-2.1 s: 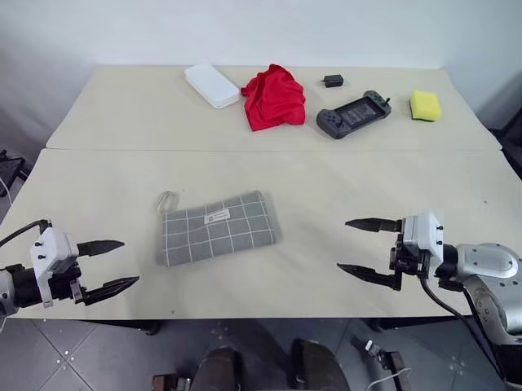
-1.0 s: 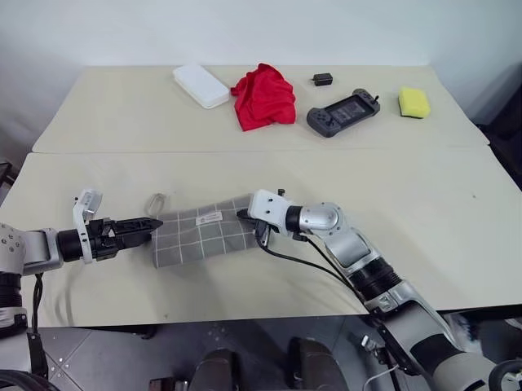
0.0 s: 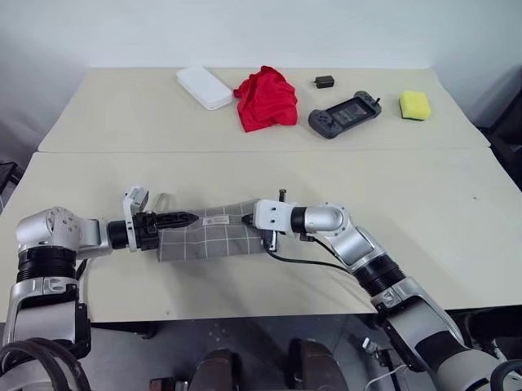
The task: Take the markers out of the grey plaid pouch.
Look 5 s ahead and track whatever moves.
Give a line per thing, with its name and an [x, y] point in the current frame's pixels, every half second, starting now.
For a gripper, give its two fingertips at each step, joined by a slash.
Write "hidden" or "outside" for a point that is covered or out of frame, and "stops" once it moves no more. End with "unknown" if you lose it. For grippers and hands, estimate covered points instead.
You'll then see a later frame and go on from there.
grey plaid pouch: [212, 231] [211, 231] [231, 198] [248, 166] [246, 173] [246, 179] [258, 190] [272, 202] [288, 205] [306, 207] [313, 207]
left gripper: [199, 218]/[189, 227] [195, 226]/[192, 228] [212, 196]/[209, 196] [228, 171]/[226, 168] [232, 181]/[232, 182] [235, 189]/[238, 193] [244, 198]/[243, 198] [256, 211]/[253, 208] [270, 215]/[267, 212] [286, 215]/[283, 212] [294, 216]/[291, 212]
right gripper: [241, 218]/[243, 221] [241, 219]/[243, 222] [281, 185]/[277, 198] [311, 154]/[303, 176] [271, 169]/[268, 181] [243, 176]/[244, 179] [305, 155]/[306, 158] [346, 166]/[345, 170] [349, 181]/[348, 184] [351, 185]/[350, 189] [335, 193]/[335, 197]

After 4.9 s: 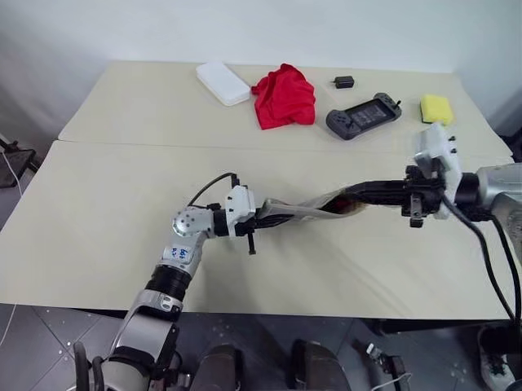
grey plaid pouch: [314, 207] [308, 205] [303, 204] [300, 197] [287, 189] [283, 186] [280, 183] [287, 186] [290, 191] [294, 197] [297, 203]
black marker with red cap: [334, 205] hidden hidden hidden hidden hidden hidden hidden [307, 197] [315, 198] [321, 200]
left gripper: [294, 216]/[291, 213] [291, 215]/[288, 211] [288, 213]/[285, 210] [285, 213]/[281, 209] [272, 208]/[270, 204] [269, 208]/[266, 204] [266, 208]/[263, 204] [271, 205]/[268, 202] [269, 204]/[267, 200] [274, 205]/[271, 203] [280, 207]/[277, 204]
right gripper: [339, 191]/[339, 195] [316, 199]/[317, 203] [297, 204]/[298, 209] [281, 194]/[283, 209] [268, 189]/[272, 204] [263, 189]/[267, 203] [259, 189]/[263, 202] [286, 187]/[288, 195] [281, 191]/[286, 196] [313, 185]/[315, 189] [332, 182]/[329, 194]

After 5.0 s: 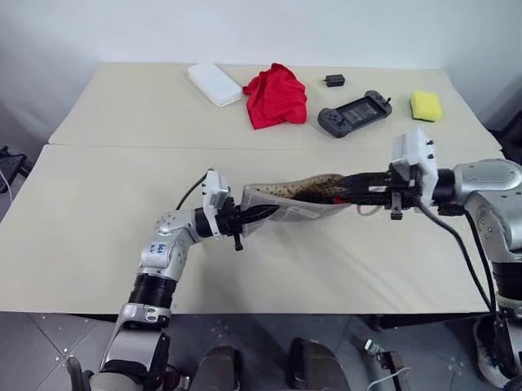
grey plaid pouch: [297, 203] [300, 204] [301, 205] [298, 206] [296, 204] [297, 200] [303, 203] [295, 191] [299, 182] [305, 186] [312, 186]
black marker with red cap: [321, 200] hidden hidden hidden hidden hidden hidden hidden [299, 175] [309, 166] [350, 128]
left gripper: [280, 207]/[277, 204] [286, 209]/[282, 207] [286, 210]/[283, 207] [286, 211]/[283, 209] [284, 213]/[280, 210] [281, 212]/[278, 209] [284, 216]/[281, 213] [280, 193]/[277, 190] [287, 188]/[283, 184] [288, 186]/[285, 183] [289, 183]/[286, 181]
right gripper: [332, 182]/[329, 194] [307, 184]/[306, 201] [308, 193]/[309, 204] [296, 199]/[298, 207] [290, 202]/[292, 207] [291, 201]/[292, 205] [294, 204]/[295, 209] [288, 190]/[289, 194] [288, 177]/[288, 184] [307, 169]/[305, 181] [337, 141]/[333, 148]

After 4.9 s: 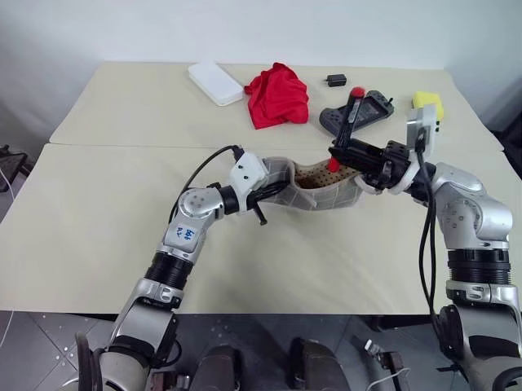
grey plaid pouch: [312, 184] [312, 195] [314, 217] [308, 219] [297, 204] [287, 190] [302, 192] [314, 207] [320, 212] [312, 209] [307, 207]
black marker with red cap: [346, 129] [368, 122] [369, 155] [383, 202] [407, 212] [431, 222] [413, 212] [425, 219] [433, 224] [428, 221] [429, 219]
left gripper: [290, 182]/[286, 180] [286, 185]/[283, 182] [298, 213]/[294, 213] [283, 210]/[280, 209] [273, 198]/[270, 197] [263, 186]/[260, 184] [277, 195]/[274, 193] [289, 213]/[285, 210] [293, 222]/[290, 218] [288, 220]/[285, 216] [286, 216]/[283, 212]
right gripper: [333, 143]/[329, 150] [353, 134]/[348, 139] [356, 158]/[352, 161] [381, 176]/[381, 182] [396, 175]/[387, 195] [410, 174]/[394, 208] [385, 174]/[377, 210] [357, 197]/[357, 202] [308, 214]/[308, 218] [288, 211]/[288, 216] [277, 208]/[278, 215]

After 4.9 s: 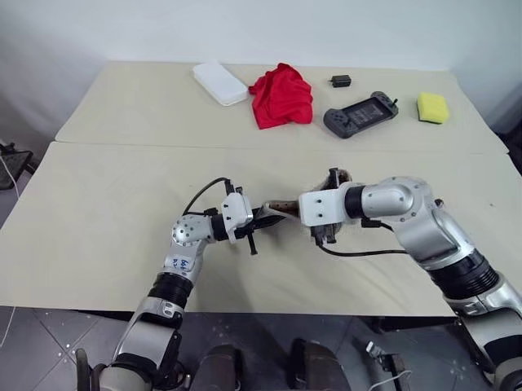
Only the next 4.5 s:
grey plaid pouch: [308, 208] [303, 202] [292, 195] [290, 194] [293, 197] [297, 200] [300, 202] [271, 206] [242, 211] [215, 216]
black marker with red cap: [430, 219] [425, 218] [421, 215] [417, 213] [420, 215] [423, 217] [425, 219] [419, 216] [413, 212] [409, 209]
green highlighter: hidden hidden hidden hidden hidden hidden [323, 185] [347, 192] [371, 200] [390, 205]
left gripper: [286, 217]/[283, 213] [284, 215]/[281, 211] [273, 215]/[271, 210] [268, 216]/[266, 211] [273, 212]/[270, 208] [278, 208]/[275, 205] [281, 204]/[278, 202] [253, 209]/[249, 209] [224, 214]/[220, 216] [194, 222]/[187, 229]
right gripper: [277, 209]/[278, 215] [276, 204]/[278, 217] [266, 198]/[270, 212] [264, 198]/[268, 209] [285, 196]/[286, 208] [305, 193]/[305, 207] [324, 179]/[321, 194] [351, 182]/[342, 195] [378, 185]/[362, 197] [406, 178]/[384, 192]

